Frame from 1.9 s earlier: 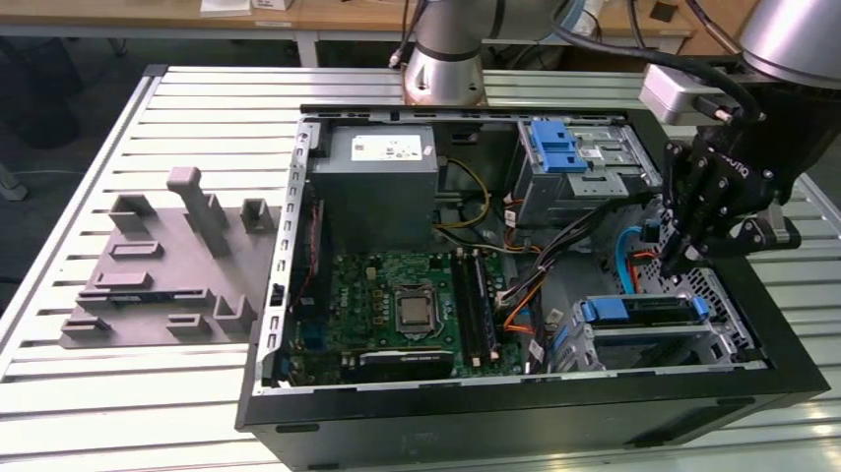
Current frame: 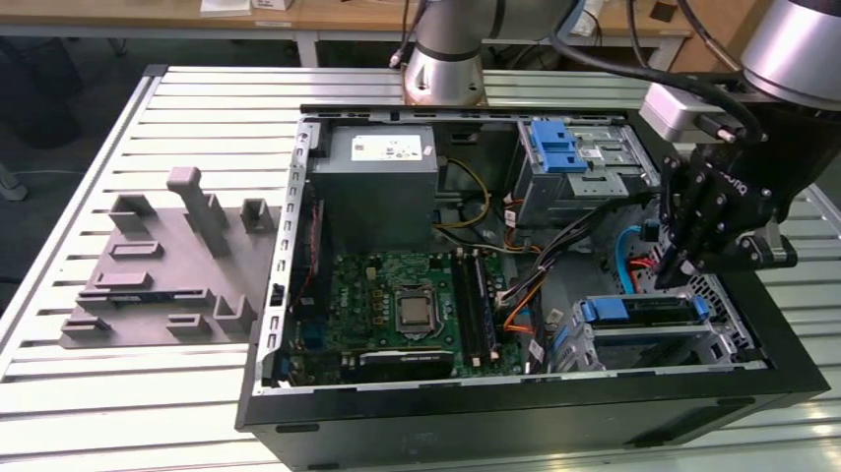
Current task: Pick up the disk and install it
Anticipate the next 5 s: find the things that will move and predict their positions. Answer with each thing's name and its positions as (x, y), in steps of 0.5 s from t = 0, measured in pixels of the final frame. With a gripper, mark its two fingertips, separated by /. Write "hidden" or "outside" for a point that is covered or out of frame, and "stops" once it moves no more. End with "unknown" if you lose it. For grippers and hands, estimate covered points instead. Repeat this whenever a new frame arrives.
gripper: (668, 275)/(672, 280) (669, 282)/(673, 288) (671, 288)/(675, 293) stops

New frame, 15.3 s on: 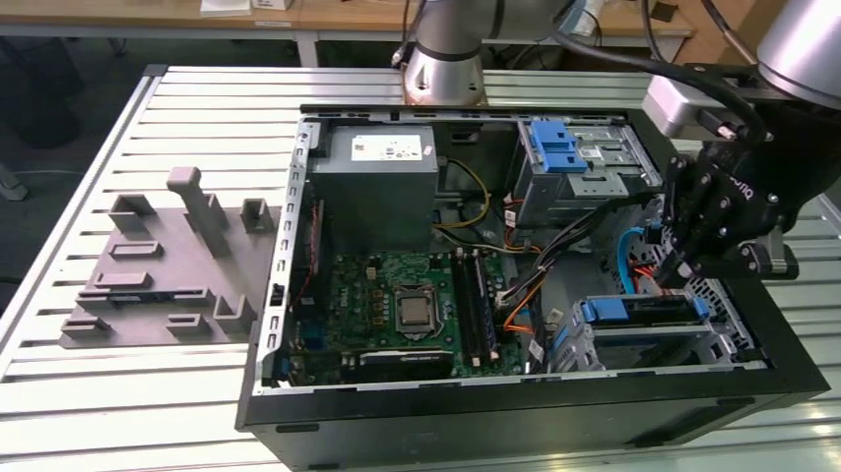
gripper: (669, 281)/(669, 282) (659, 281)/(660, 282) (662, 275)/(663, 276) (662, 269)/(662, 269) (657, 264)/(657, 265) (654, 252)/(654, 253) (653, 239)/(653, 240) (653, 226)/(653, 227) (650, 219)/(650, 219) stops

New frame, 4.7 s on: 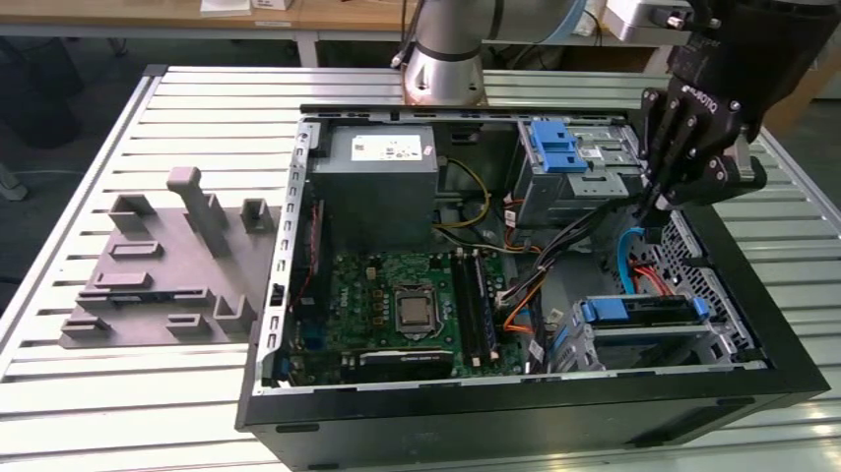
gripper: (646, 218)/(648, 222) (644, 219)/(648, 225) (641, 219)/(648, 230) (640, 222)/(647, 234) (639, 226)/(646, 237) (642, 234)/(642, 235) (643, 238)/(644, 238) (644, 240)/(648, 246) (643, 241)/(651, 252) (643, 246)/(648, 254) (639, 245)/(642, 250)

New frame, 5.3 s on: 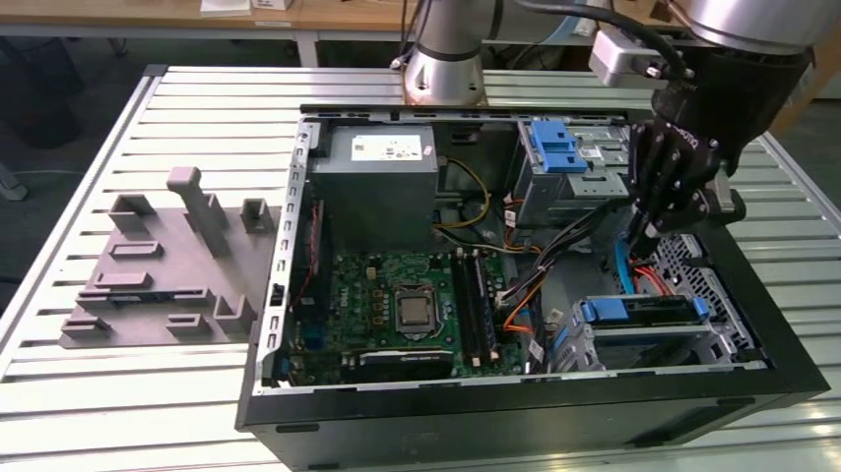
gripper: (637, 244)/(640, 248) (639, 251)/(642, 256) (639, 258)/(642, 263) (640, 259)/(643, 264) (642, 263)/(645, 268) (642, 267)/(645, 272) (637, 266)/(639, 271) (638, 271)/(640, 277) (639, 274)/(642, 280) (642, 281)/(645, 287) (644, 288)/(647, 294)

